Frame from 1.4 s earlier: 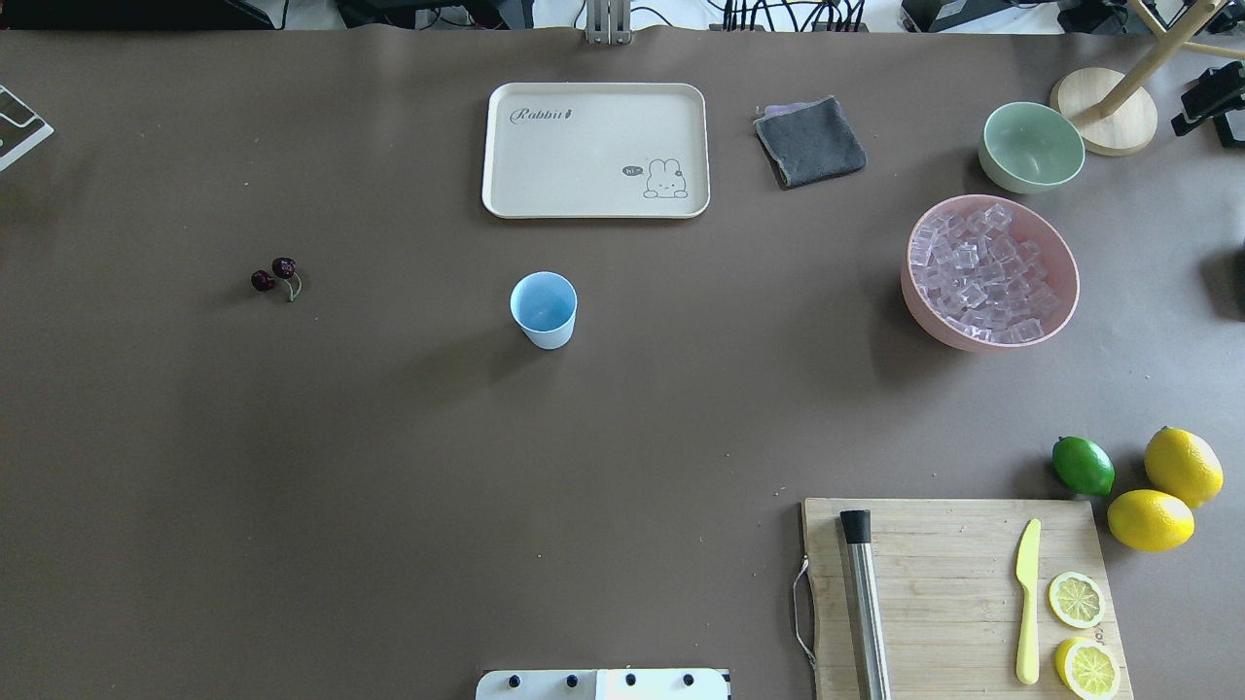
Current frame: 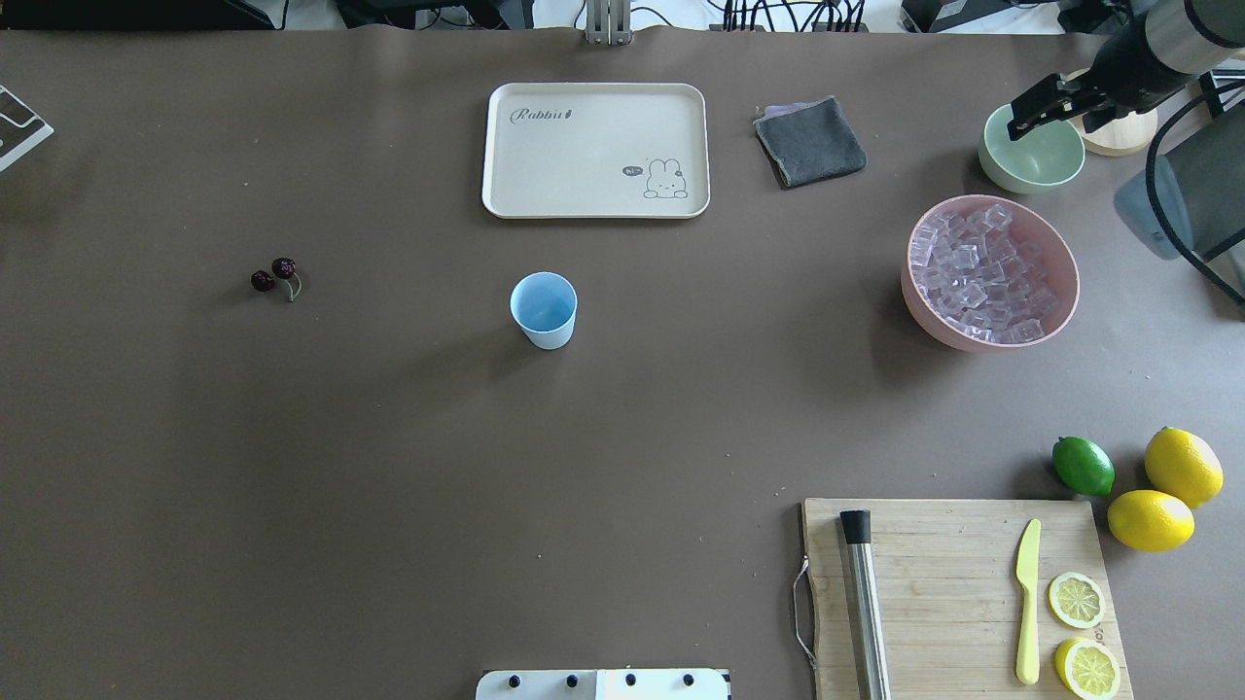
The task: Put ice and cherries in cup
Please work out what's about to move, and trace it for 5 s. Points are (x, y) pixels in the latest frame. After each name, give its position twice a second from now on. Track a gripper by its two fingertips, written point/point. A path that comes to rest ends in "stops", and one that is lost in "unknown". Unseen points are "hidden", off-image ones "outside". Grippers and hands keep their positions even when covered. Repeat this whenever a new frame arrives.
robot's left gripper: outside outside outside outside/(16, 148) outside/(21, 150) outside/(27, 154) outside/(32, 155) outside/(40, 156) outside/(50, 160) stops
robot's right gripper: (1014, 132)/(1084, 124) (971, 214)/(1039, 198) (959, 257)/(1026, 238) (950, 281)/(1015, 262) (961, 297)/(1025, 275) (964, 302)/(1027, 279) (955, 305)/(1017, 281) (961, 303)/(1003, 287) (967, 301)/(996, 289) (978, 294)/(994, 288) (980, 286)/(996, 281)

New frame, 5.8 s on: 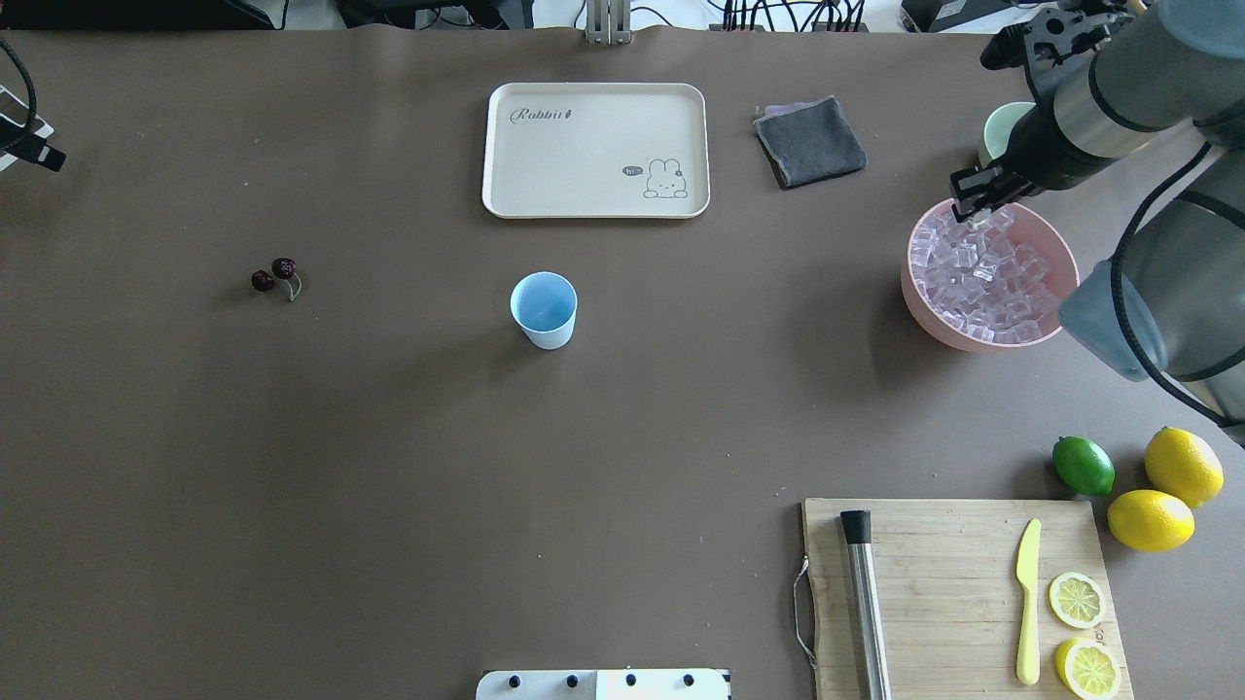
clear ice cube: (971, 210) (756, 200) (672, 234) (606, 274) (545, 311) stops
robot's left gripper: outside/(56, 161) outside/(59, 161) (6, 139)/(70, 166) (22, 147)/(85, 174) (24, 147)/(87, 174) (27, 145)/(90, 172) (29, 147)/(93, 173) (48, 153)/(110, 179) (56, 154)/(118, 181) stops
robot's right gripper: (954, 217)/(973, 212) (743, 191)/(764, 188) (591, 239)/(610, 237) (544, 287)/(564, 284) (534, 292)/(553, 289) (528, 294)/(553, 290) (593, 215)/(669, 199) (861, 177)/(931, 139) (989, 230)/(1045, 180) (964, 271)/(1020, 230) (950, 297)/(1005, 258)

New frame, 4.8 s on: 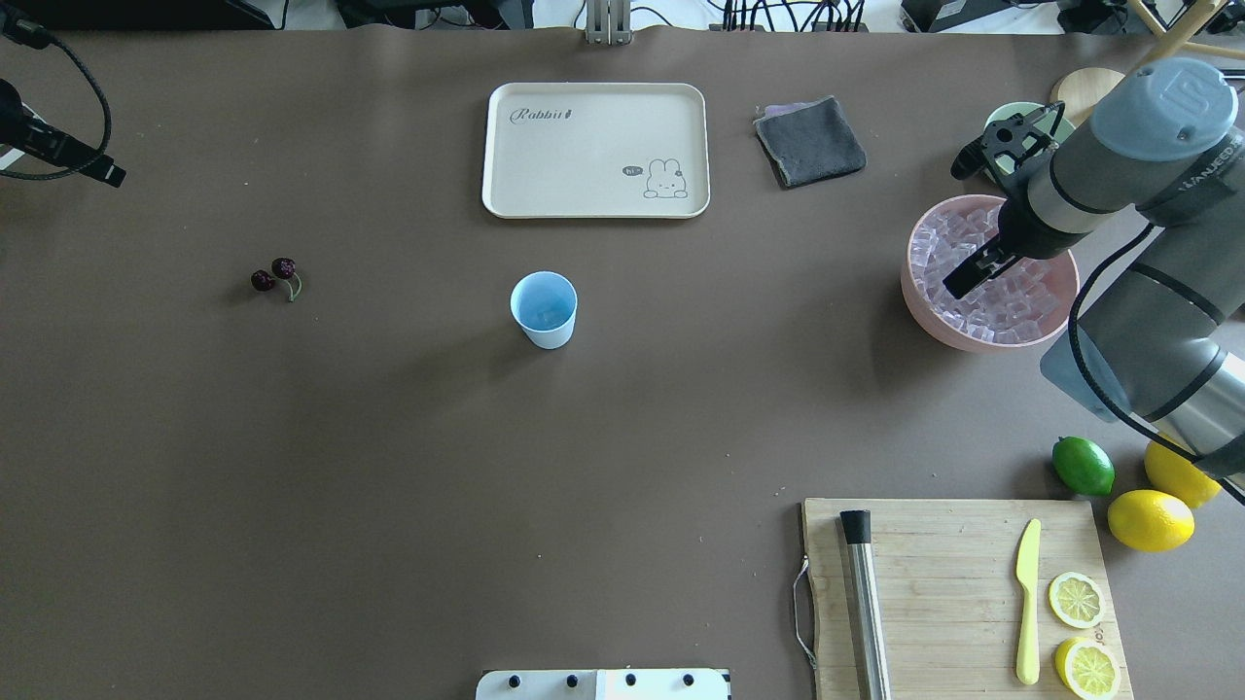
robot's left gripper: (54, 149)/(117, 177) (57, 146)/(120, 174) (56, 146)/(120, 175) (58, 150)/(120, 179) (60, 153)/(121, 182) (60, 154)/(121, 184) (61, 154)/(123, 183) (66, 156)/(127, 185) (66, 158)/(128, 188) (74, 162)/(135, 190) (76, 164)/(136, 193)
robot's right gripper: (954, 289)/(1009, 251) (947, 300)/(1002, 262) (942, 295)/(996, 257) (942, 292)/(996, 253) (951, 283)/(982, 261) (955, 276)/(971, 264) (962, 268)/(962, 268) (963, 267)/(964, 266) (943, 280)/(985, 249) stops

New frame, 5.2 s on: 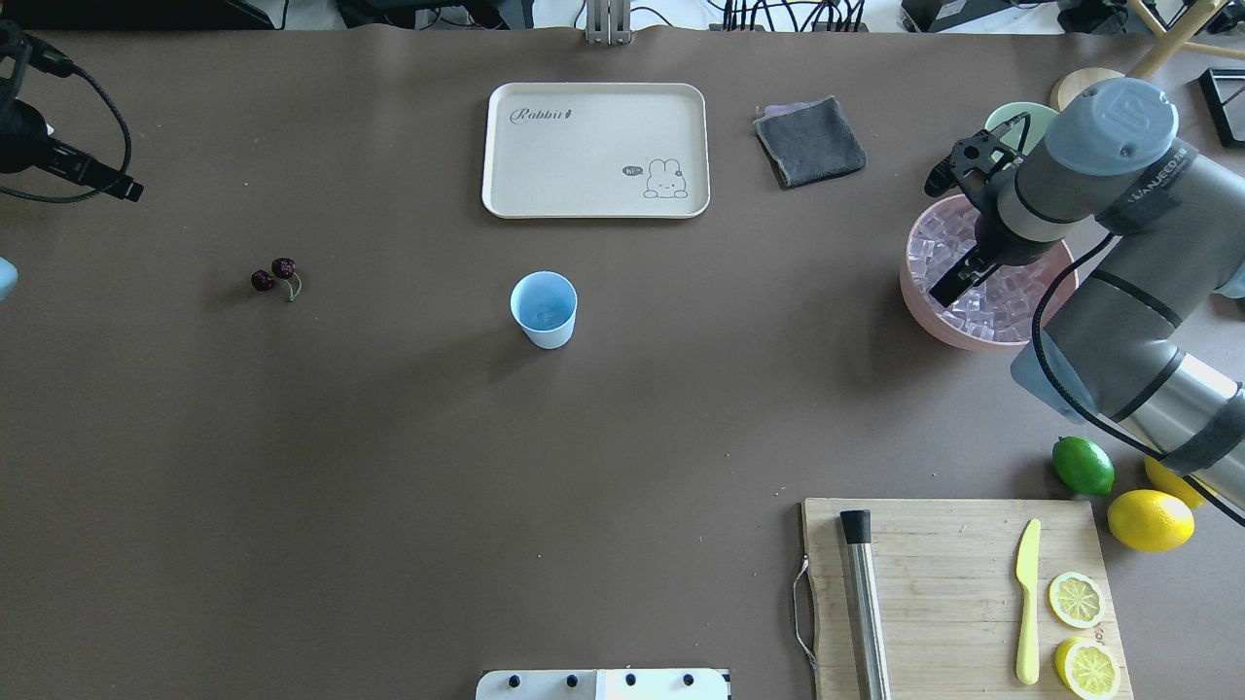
clear ice cube: (955, 303) (955, 303) (955, 303) (961, 298) (959, 290) (909, 233) (768, 229) (588, 258) (543, 282) (537, 298) (538, 308)
robot's left gripper: (75, 163)/(136, 192) (75, 163)/(136, 192) (82, 163)/(142, 192) (86, 165)/(146, 195) (89, 169)/(148, 198) (94, 171)/(153, 201) (98, 171)/(157, 201) (104, 167)/(163, 198) (116, 169)/(174, 201) stops
robot's right gripper: (943, 297)/(994, 254) (951, 302)/(1002, 259) (955, 304)/(1002, 264) (962, 296)/(989, 274) (958, 288)/(985, 267) (920, 235)/(952, 215) (712, 219)/(751, 206) (574, 266)/(614, 256) (532, 282)/(571, 273) (526, 291)/(563, 282) (525, 308)/(562, 298)

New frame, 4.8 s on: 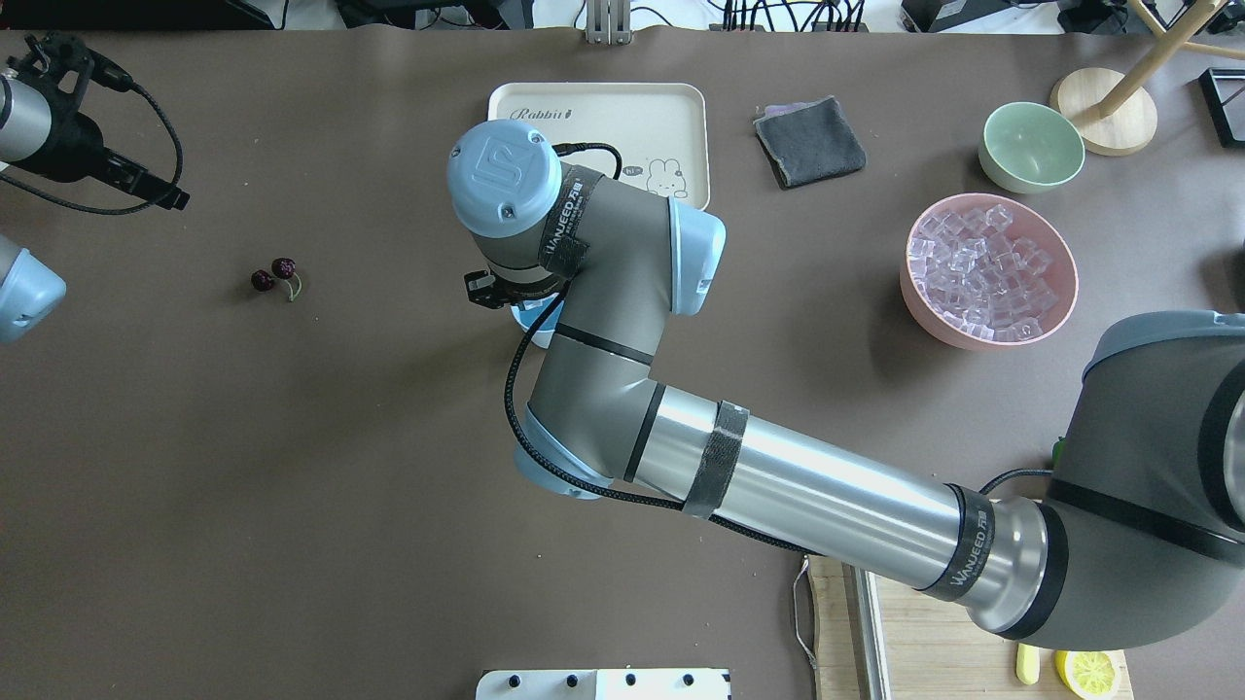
pair of dark cherries: (276, 276) (276, 276) (276, 276) (276, 276) (276, 276) (276, 276) (276, 276) (276, 276) (277, 277) (283, 279) (305, 264)
robot's left gripper: (124, 168)/(182, 200) (124, 168)/(182, 200) (132, 156)/(192, 188) (189, 179)/(247, 209) (225, 227)/(283, 255) (229, 247)/(286, 275) (232, 252)/(290, 280) (248, 260)/(305, 287) (250, 261)/(304, 285) (270, 269)/(295, 280) (284, 260)/(302, 267)
robot's right gripper: (526, 300)/(563, 291) (524, 310)/(563, 300) (518, 299)/(580, 283) (575, 215)/(650, 198) (869, 122)/(938, 95) (1120, 120)/(1181, 86) (1241, 226)/outside outside stops

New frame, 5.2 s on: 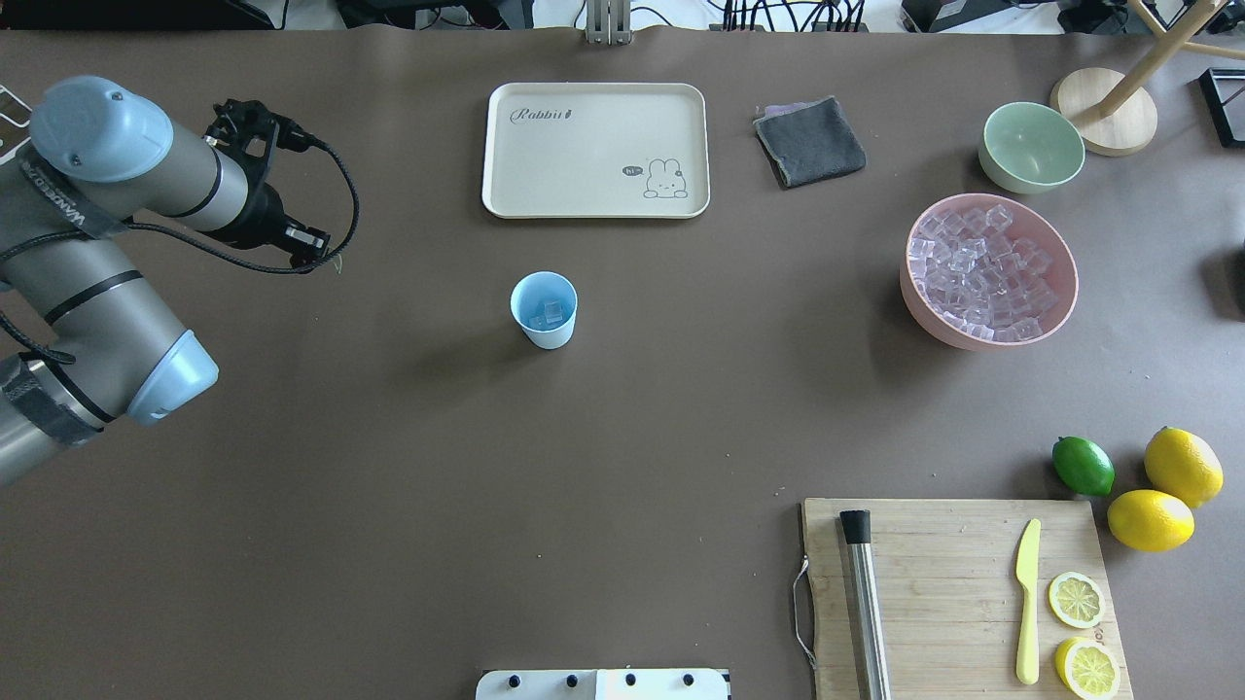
pair of dark cherries: (315, 255) (425, 247) (511, 257) (543, 279) (545, 286) (545, 317) stops
robot's left gripper: (303, 248)/(320, 255) (417, 237)/(436, 243) (501, 242)/(520, 248) (530, 268)/(549, 274) (529, 275)/(547, 281) (520, 272)/(555, 284) (460, 238)/(519, 256) (294, 179)/(351, 190) (0, 127)/(79, 146) outside outside

